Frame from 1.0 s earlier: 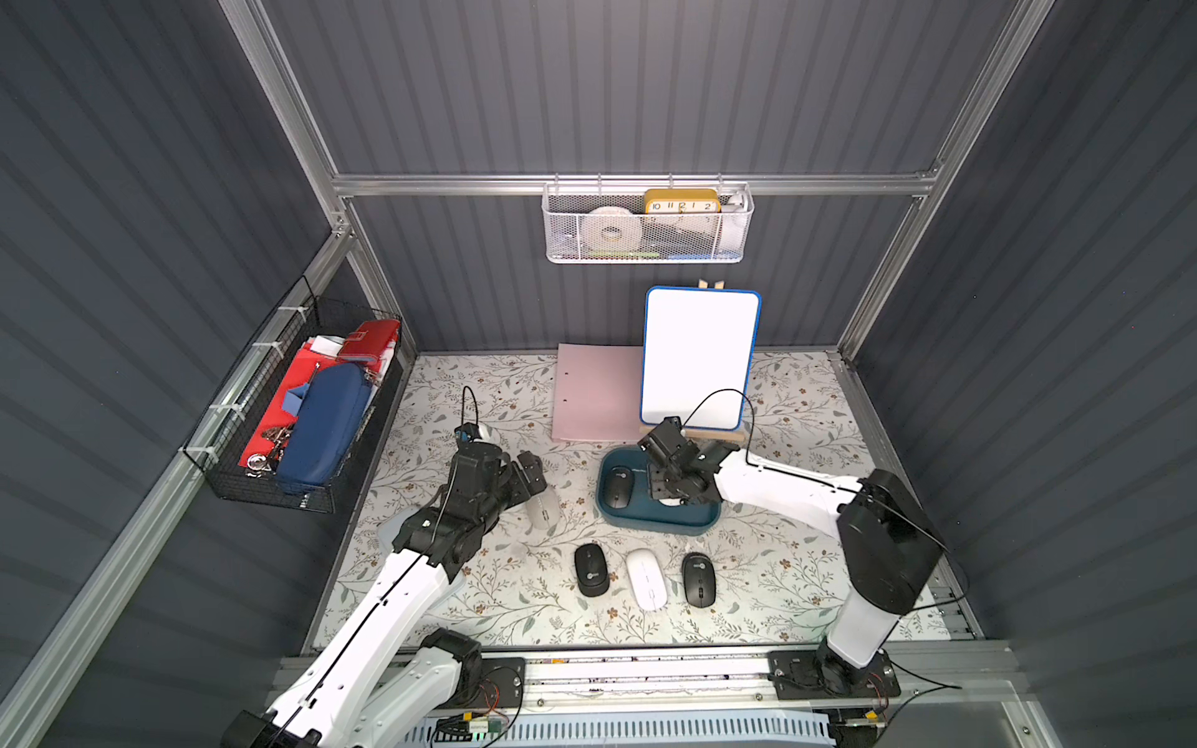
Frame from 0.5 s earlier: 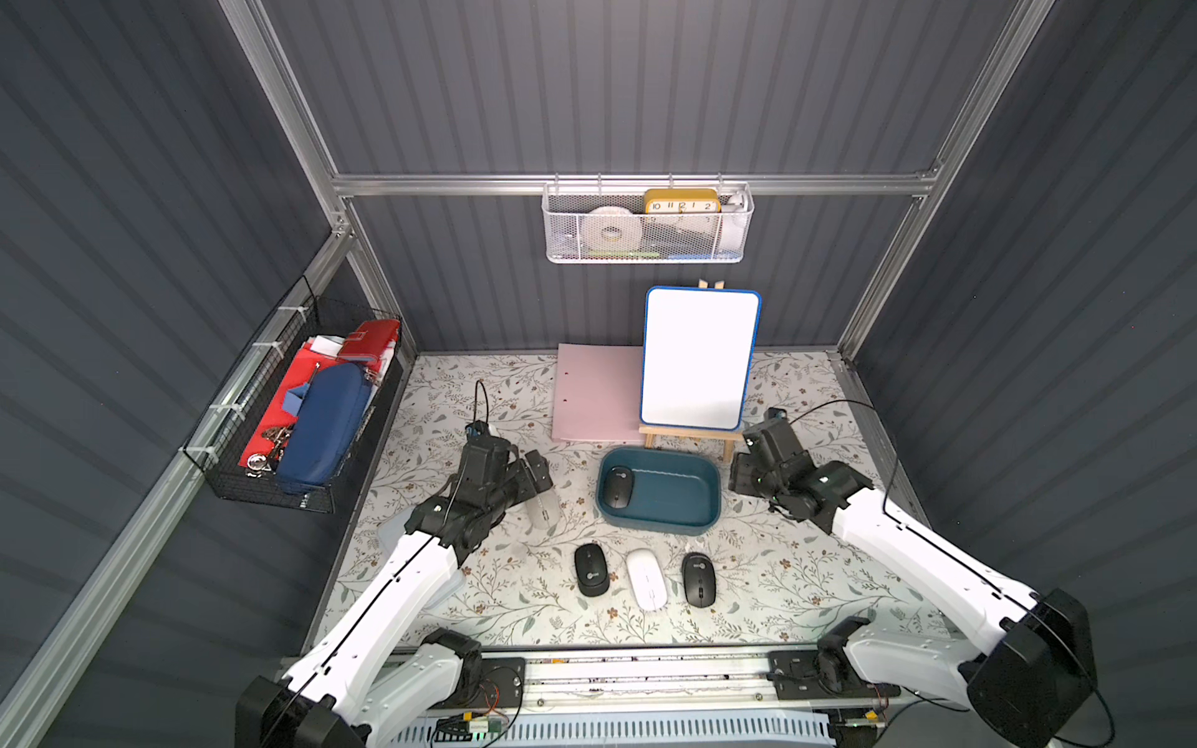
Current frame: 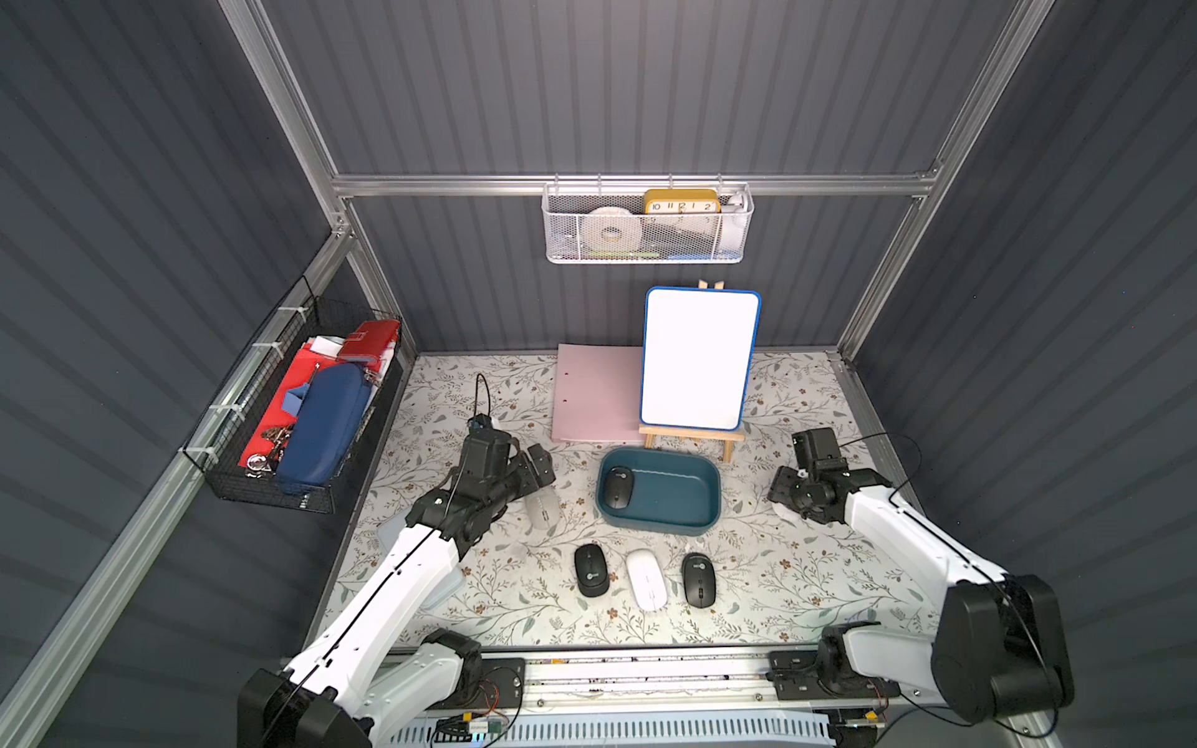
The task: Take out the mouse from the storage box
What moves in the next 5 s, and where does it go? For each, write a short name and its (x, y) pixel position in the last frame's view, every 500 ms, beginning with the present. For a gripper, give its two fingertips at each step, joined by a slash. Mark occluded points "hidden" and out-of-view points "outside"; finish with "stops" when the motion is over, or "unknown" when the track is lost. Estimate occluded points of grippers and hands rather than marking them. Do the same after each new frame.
left gripper: (552, 479)/(542, 449) (552, 479)/(542, 447) (598, 481)/(595, 446) (631, 492)/(641, 469) (642, 502)/(663, 496) (647, 506)/(667, 502) (658, 507)/(678, 503) (654, 504)/(677, 499) (641, 504)/(667, 497) (632, 507)/(656, 498) (599, 525)/(624, 517)
right gripper: (771, 499)/(784, 477) (757, 501)/(771, 479) (759, 491)/(772, 466) (763, 489)/(775, 464) (764, 493)/(776, 468) (763, 497)/(774, 471) (761, 500)/(772, 474) (760, 503)/(770, 476) (759, 505)/(768, 479) stops

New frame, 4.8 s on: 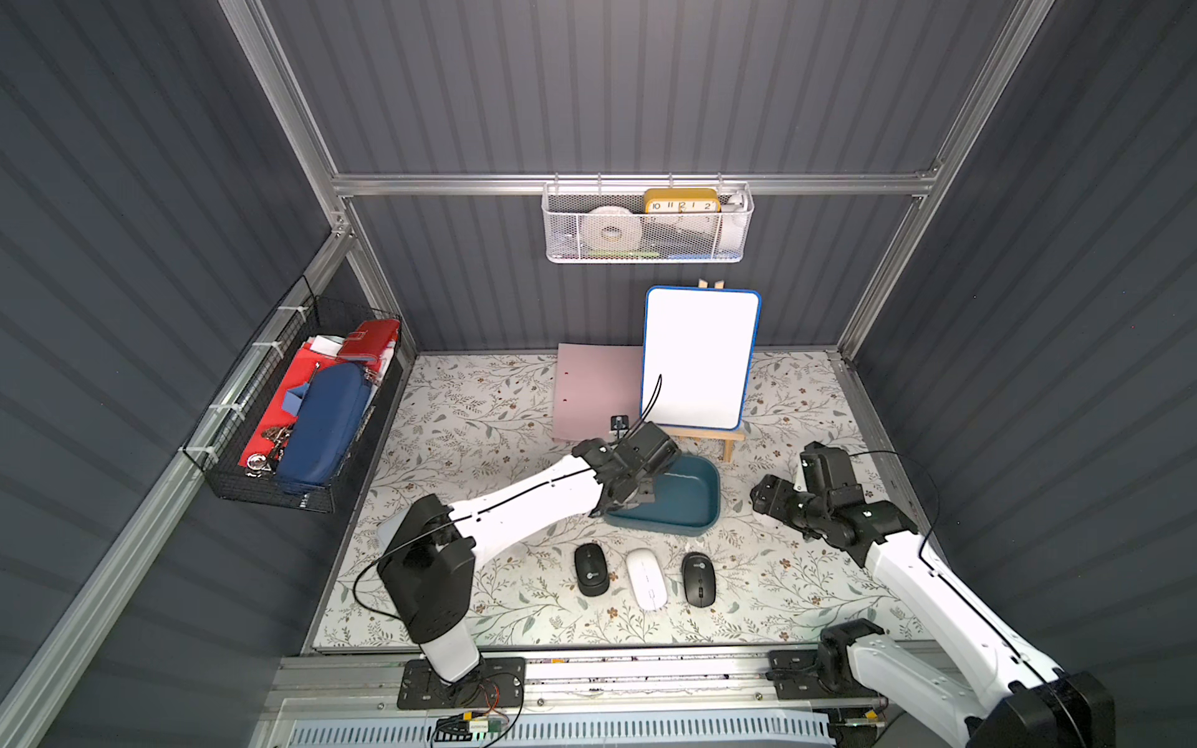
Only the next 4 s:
left gripper: (619, 509)/(643, 499) (569, 550)/(595, 544) (535, 589)/(565, 582) (535, 589)/(570, 582) (511, 496)/(536, 497) (471, 450)/(494, 455) (438, 451)/(465, 452) (444, 458)/(469, 454) (462, 462)/(483, 453)
right gripper: (752, 505)/(763, 479) (744, 503)/(754, 477) (741, 499)/(750, 473) (741, 501)/(750, 475) (761, 481)/(769, 454) (775, 471)/(785, 443) (771, 460)/(792, 447) (765, 458)/(791, 456) (765, 462)/(789, 464)

